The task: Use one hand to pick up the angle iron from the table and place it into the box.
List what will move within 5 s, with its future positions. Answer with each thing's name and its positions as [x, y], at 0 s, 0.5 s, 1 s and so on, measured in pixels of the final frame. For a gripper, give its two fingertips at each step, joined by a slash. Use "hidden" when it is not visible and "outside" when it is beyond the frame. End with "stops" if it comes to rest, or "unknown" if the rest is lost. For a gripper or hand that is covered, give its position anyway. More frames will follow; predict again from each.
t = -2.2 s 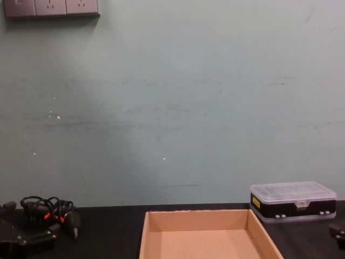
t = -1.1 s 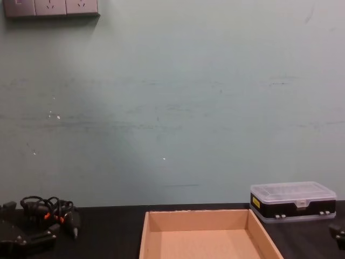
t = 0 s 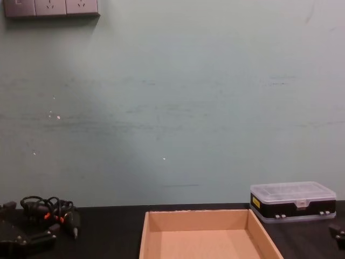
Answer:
robot's right gripper: [334, 231]/outside outside outside outside outside outside outside outside outside outside outside

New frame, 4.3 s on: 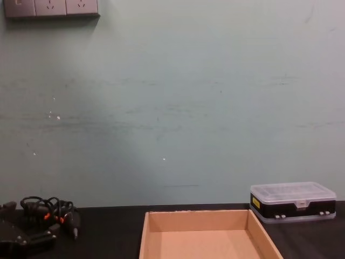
silver angle bracket: hidden hidden [272, 234] [265, 235] [253, 238] [240, 240] [240, 246] [242, 251] stops
robot's right gripper: outside outside outside/[315, 257] [250, 228]/[264, 213] [242, 231]/[256, 217] [238, 244]/[251, 231] [237, 250]/[250, 236] [234, 247]/[258, 221] [243, 218]/[269, 190] [250, 230]/[267, 190] outside

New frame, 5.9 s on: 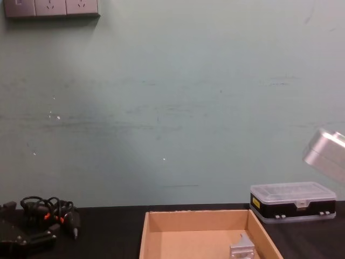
silver angle bracket: hidden hidden hidden hidden hidden [245, 257] [233, 227] [217, 232] [203, 247] [204, 251] [205, 255]
robot's right gripper: outside outside outside outside outside outside [238, 212]/[240, 209] [221, 219]/[223, 216] [205, 233]/[207, 231] [204, 242]/[206, 239] [208, 235]/[220, 219]

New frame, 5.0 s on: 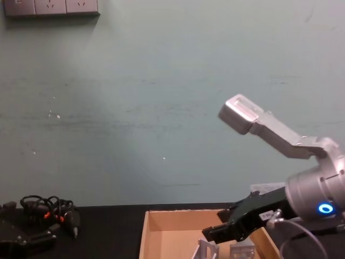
robot's right gripper: [208, 235]/[220, 219] [216, 223]/[235, 193] [201, 245]/[209, 205] outside/[191, 231] outside outside outside outside outside outside [185, 241]/[186, 238]

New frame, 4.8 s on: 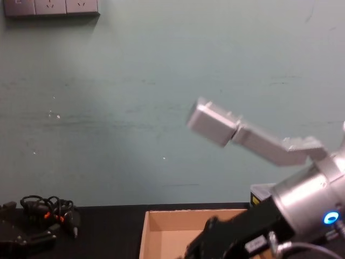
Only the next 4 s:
silver angle bracket: hidden hidden [208, 210] [209, 214] [212, 228] [213, 237] [214, 241] stops
robot's right gripper: outside [206, 207]/[207, 204] [212, 197]/[214, 195] [212, 204]/[214, 202] [215, 219]/[217, 217] [213, 228]/[219, 221] [211, 215]/[229, 197] [222, 198]/[250, 172] [252, 201]/[281, 169]

